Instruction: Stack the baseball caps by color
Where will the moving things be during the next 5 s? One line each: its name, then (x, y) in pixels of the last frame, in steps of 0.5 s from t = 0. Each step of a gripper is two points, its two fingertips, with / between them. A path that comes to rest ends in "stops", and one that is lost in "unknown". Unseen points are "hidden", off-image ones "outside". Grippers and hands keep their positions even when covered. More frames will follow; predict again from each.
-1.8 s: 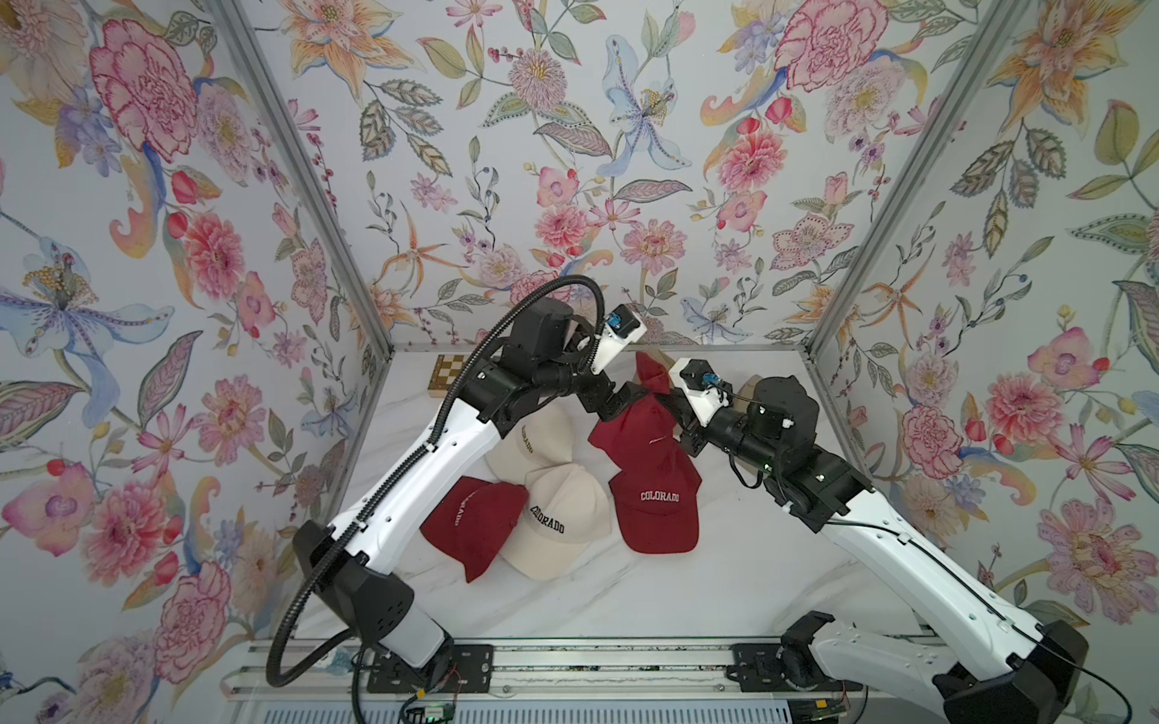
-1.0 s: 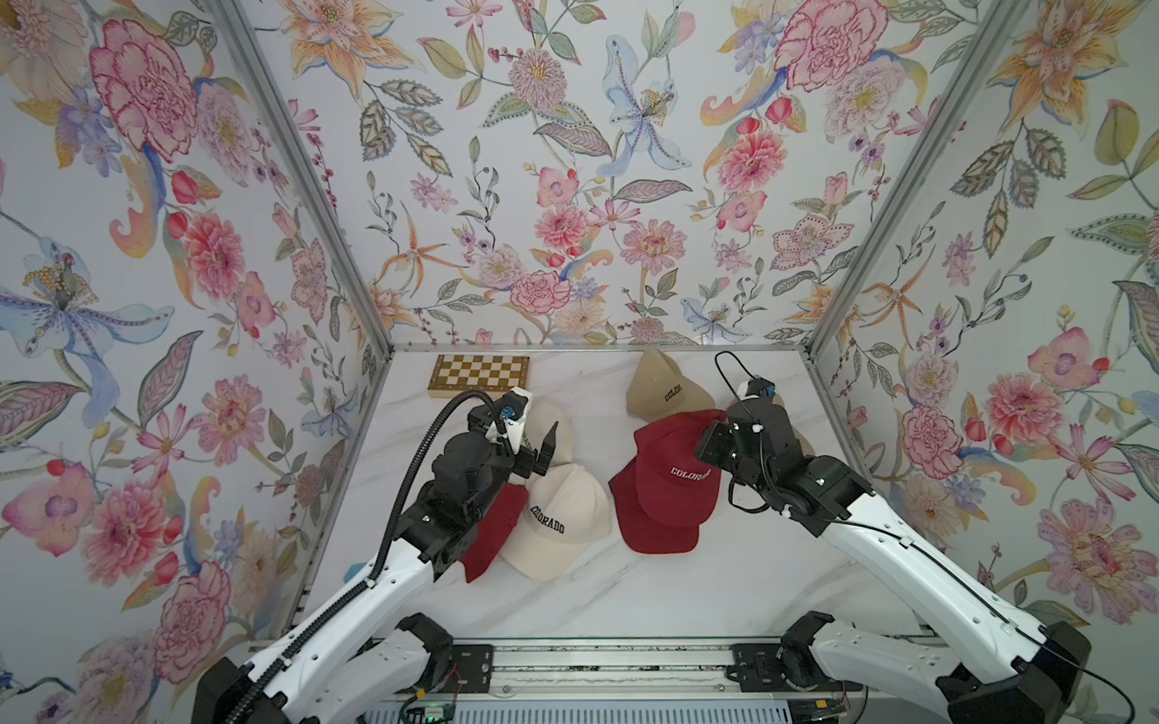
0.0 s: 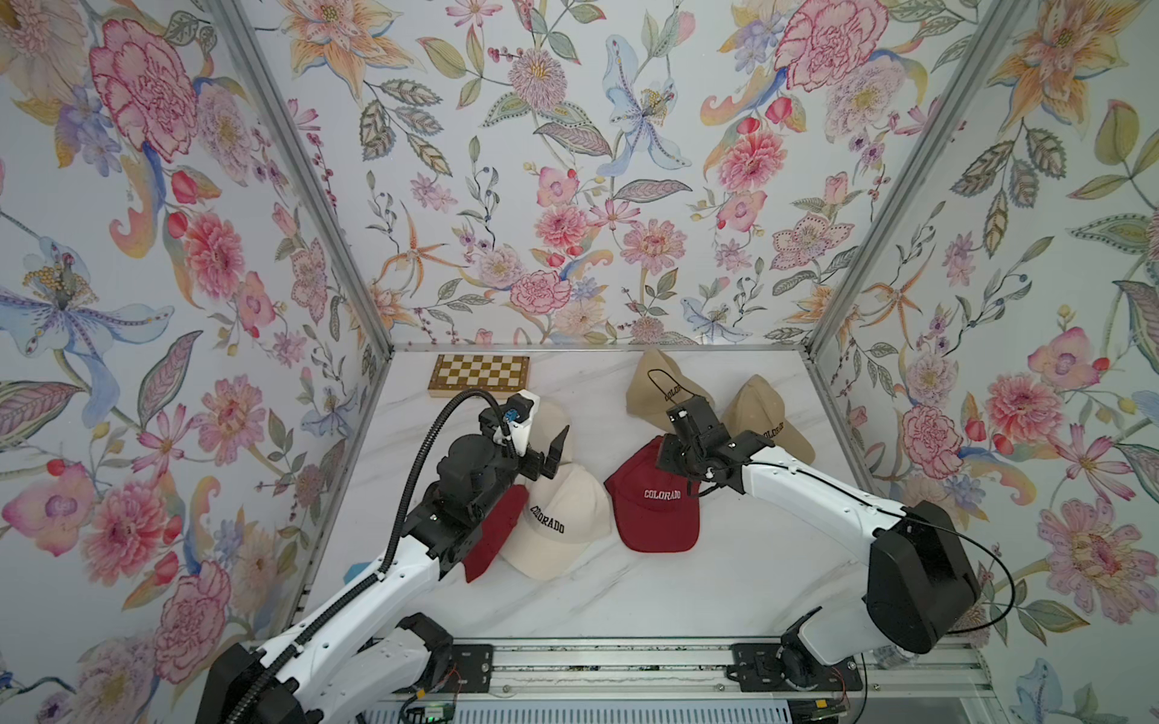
robot's left gripper: (521, 404)/(568, 428) (524, 406)/(570, 430) (526, 407)/(571, 432) (525, 408)/(570, 433) (516, 409)/(563, 434) (509, 411)/(557, 436) (485, 420)/(537, 442) (455, 444)/(510, 460) (450, 451)/(505, 466) stops
robot's right gripper: (668, 456)/(669, 457) (639, 459)/(677, 465) (627, 470)/(671, 469) (646, 465)/(691, 462) (642, 453)/(687, 446) (630, 459)/(673, 452) (630, 448)/(674, 439) (578, 469)/(615, 456) (529, 517)/(558, 511) (504, 528)/(531, 530) (491, 524)/(513, 529)

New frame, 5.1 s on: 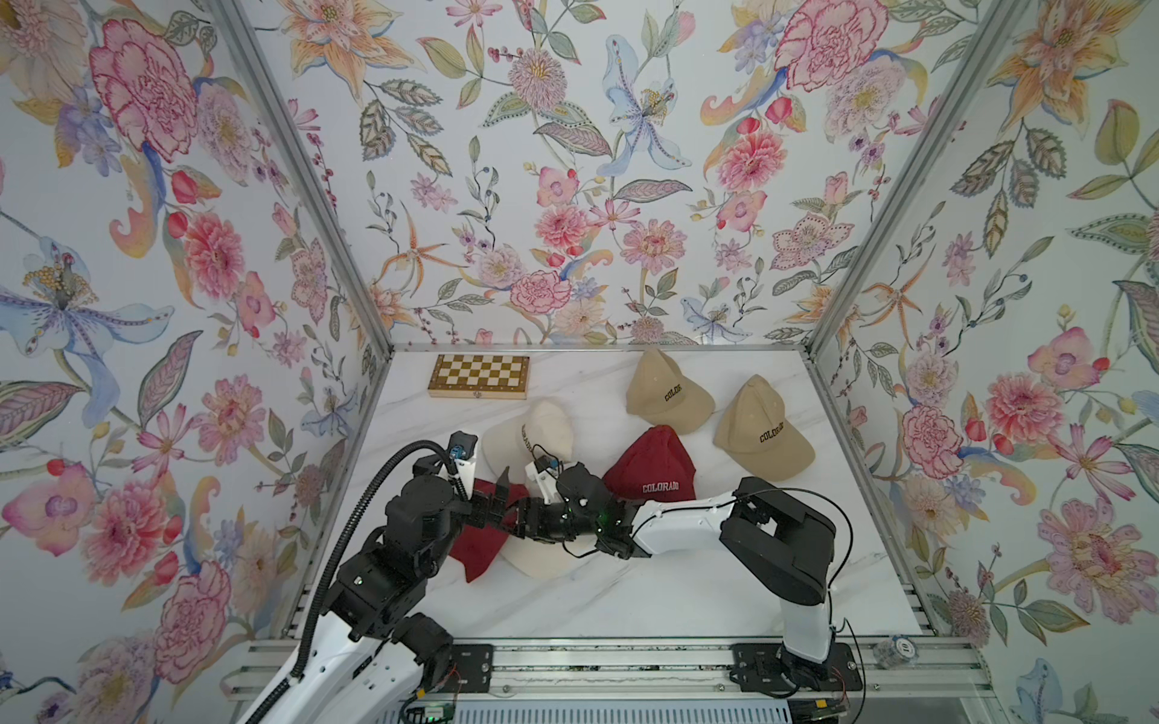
red Colorado cap: (474, 523) (487, 499) (499, 475) (555, 448) (608, 430) (606, 451) (600, 456) (598, 445) (603, 396) (617, 346) (634, 344)
robot's left gripper: (454, 453)/(508, 470) (456, 450)/(510, 468) (456, 436)/(510, 456) (460, 385)/(517, 414) (544, 382)/(579, 430) (579, 397)/(598, 447) (598, 417)/(606, 447) (601, 429)/(603, 436) (582, 359)/(585, 361) (584, 320)/(586, 320) (596, 320)/(597, 320)
robot's right gripper: (491, 521)/(511, 526) (503, 507)/(507, 508) (496, 462)/(498, 462) (528, 431)/(529, 430) (602, 404)/(603, 403) (604, 420)/(605, 419) (593, 431)/(594, 430) (593, 434)/(597, 429) (648, 436)/(677, 410) (640, 443)/(667, 420) (631, 414)/(654, 392)

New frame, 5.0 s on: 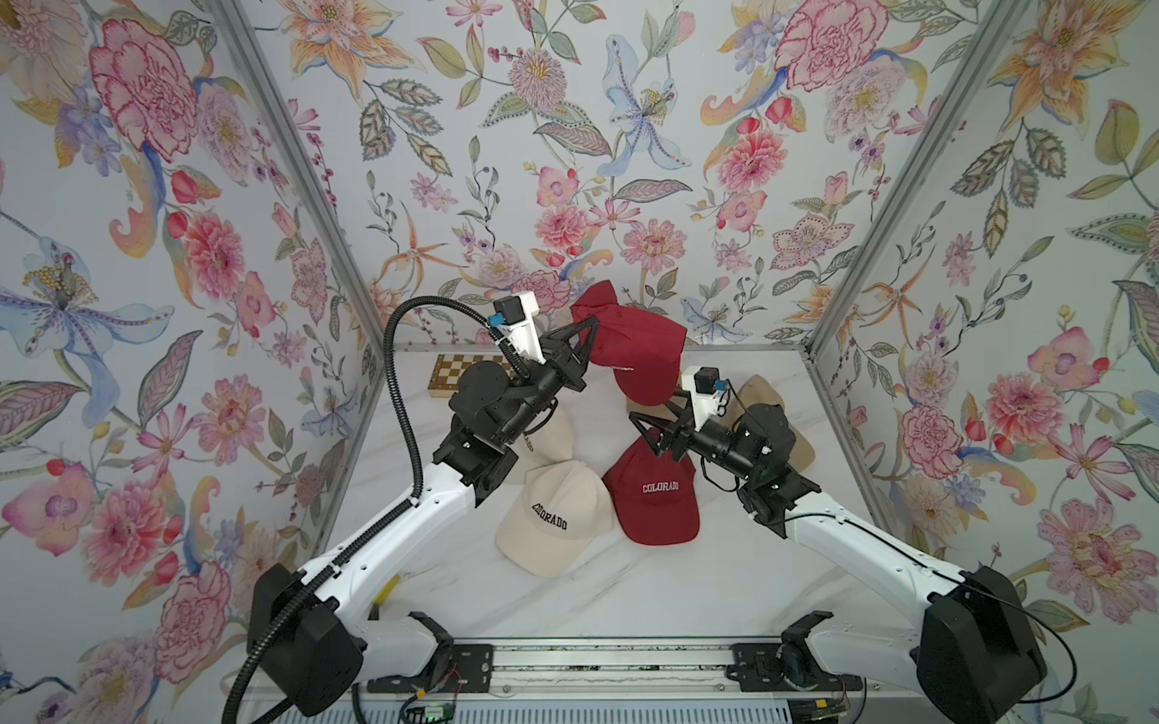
red Colorado cap: (634, 344) (641, 360) (656, 384) (652, 393) (648, 403) (645, 413) (634, 412) (624, 411) (618, 411) (628, 411) (638, 411)
robot's left gripper: (596, 320)/(597, 320) (603, 332)/(604, 332) (548, 303)/(591, 336) (587, 353)/(598, 410) (596, 383)/(596, 405) (598, 395)/(598, 398) (594, 352)/(595, 354) (638, 372)/(639, 374) (642, 381)/(643, 382) stops
robot's right gripper: (631, 414)/(654, 392) (644, 397)/(645, 396) (667, 427)/(668, 426) (668, 452)/(669, 451) (668, 454)/(668, 453) (667, 449)/(671, 441) (682, 432)/(713, 405) (622, 427)/(647, 387) (625, 411)/(647, 379) (637, 396)/(656, 372) (641, 390)/(643, 388)

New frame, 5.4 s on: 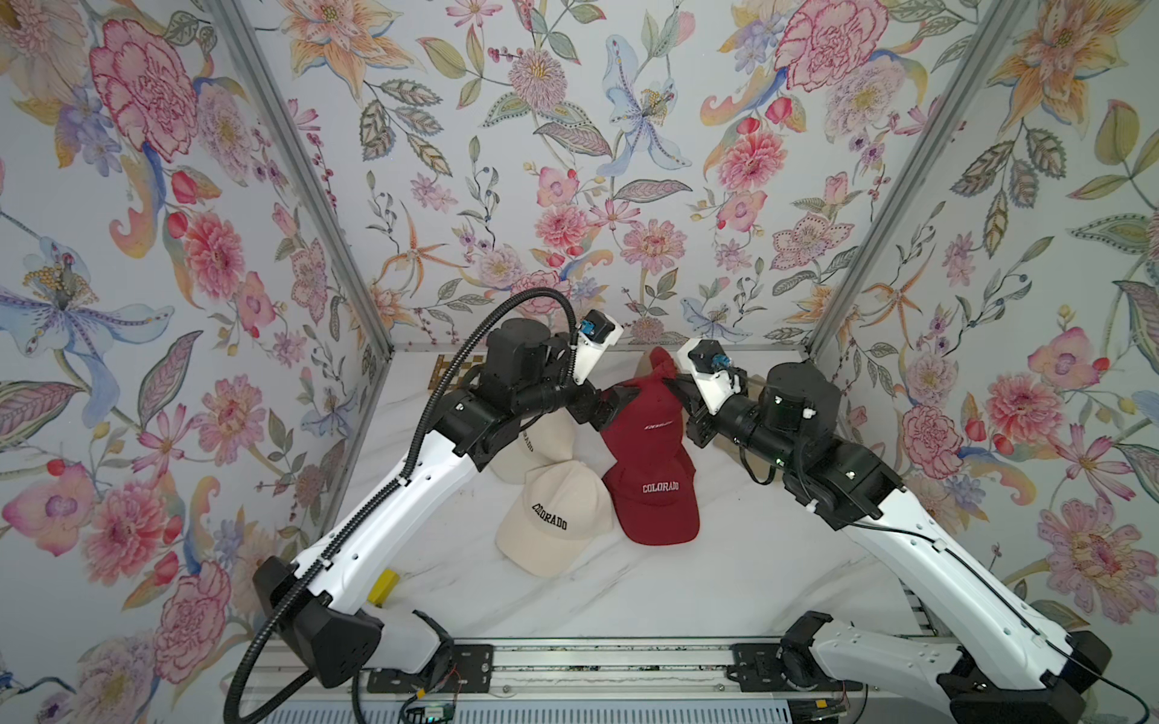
red Colorado cap: (646, 411) (660, 448) (670, 480) (661, 481) (654, 483) stops
robot's left gripper: (600, 351)/(637, 390) (529, 385)/(576, 412) (531, 398)/(577, 424) (539, 402)/(583, 428) (542, 401)/(585, 427) (542, 401)/(585, 427) (540, 403)/(583, 429) (533, 405)/(575, 430) (514, 428)/(558, 454) stops
robot's right gripper: (666, 378)/(667, 377) (706, 405)/(708, 405) (685, 437)/(687, 437) (671, 439)/(672, 439) (663, 442)/(667, 442) (645, 452)/(680, 451) (637, 458)/(677, 457) (656, 428)/(699, 426) (586, 454)/(615, 441) (566, 459)/(589, 452) (566, 475)/(571, 473)

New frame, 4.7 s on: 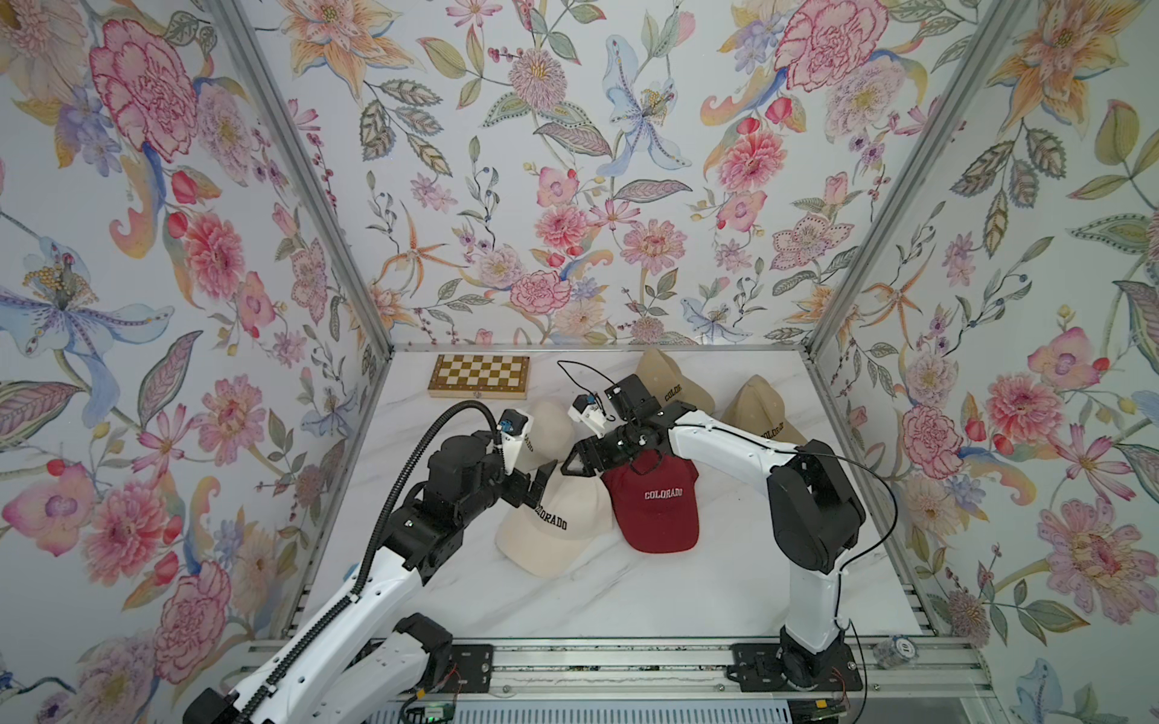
cream Colorado cap: (554, 518) (553, 515) (558, 494) (574, 469) (576, 456) (573, 447) (572, 436) (573, 432) (561, 446) (552, 499) (554, 522)
robot's left gripper: (511, 436)/(555, 462) (511, 436)/(555, 462) (512, 431)/(555, 458) (527, 429)/(568, 462) (520, 423)/(564, 452) (526, 419)/(570, 446) (541, 424)/(563, 438) (555, 431)/(556, 432) (537, 420)/(538, 420) (533, 485)/(534, 485) (544, 507)/(545, 507)
robot's right gripper: (562, 471)/(581, 464) (565, 475)/(566, 474) (558, 459)/(559, 458) (556, 439)/(557, 438) (555, 427)/(556, 427) (551, 423)/(551, 423) (549, 422)/(550, 421) (549, 419)/(550, 418) (586, 385)/(610, 377) (586, 398)/(612, 389) (602, 402)/(628, 395)

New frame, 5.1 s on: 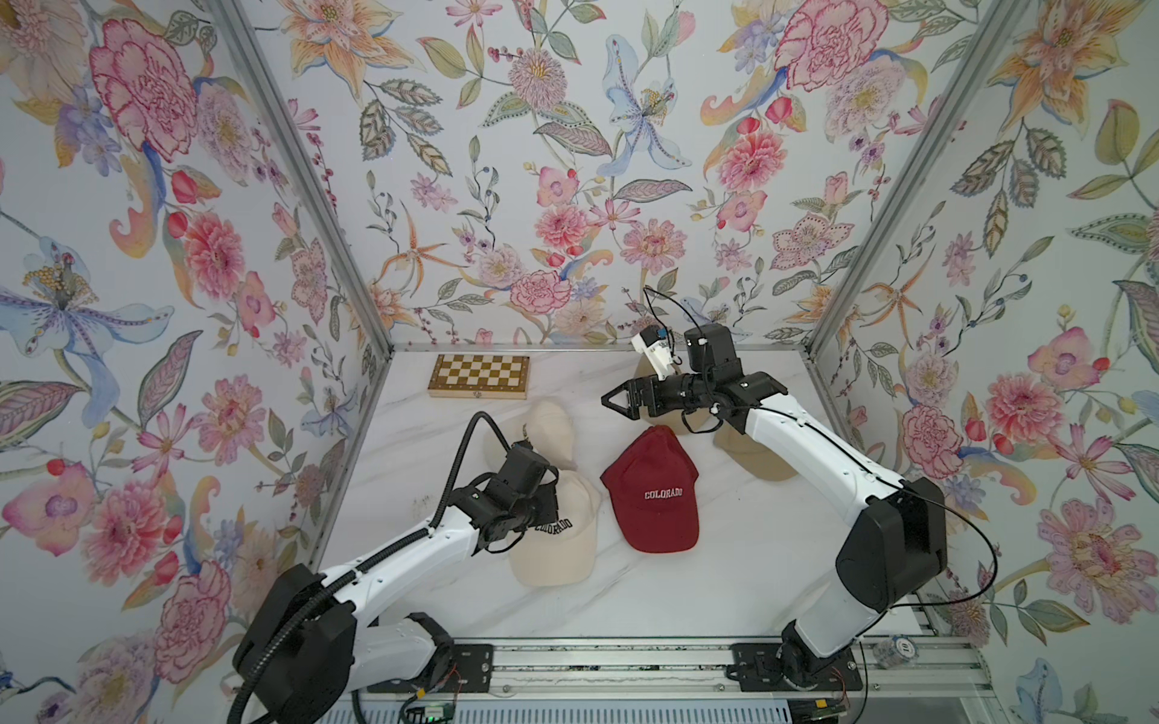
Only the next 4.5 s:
cream Colorado cap: (554, 527) (567, 520) (560, 499) (560, 490) stops
cream Colorado cap: (531, 442) (531, 441) (531, 438) (532, 433) (532, 433) (532, 433) (532, 432) (530, 429) (525, 418) (541, 384)
robot's left gripper: (550, 505)/(551, 505) (568, 497)/(569, 497) (555, 477)/(556, 477) (561, 470)/(562, 470) (536, 455)/(569, 458) (491, 434)/(540, 438) (486, 451)/(534, 457) (486, 449)/(535, 455) (483, 448)/(532, 455) (482, 438)/(532, 448)
robot's right gripper: (603, 401)/(630, 393) (614, 401)/(641, 394) (621, 400)/(648, 393) (621, 400)/(648, 393) (603, 397)/(629, 392) (555, 398)/(581, 401) (544, 407)/(565, 412) (542, 396)/(545, 396) (527, 379)/(528, 379) (540, 347)/(540, 347)

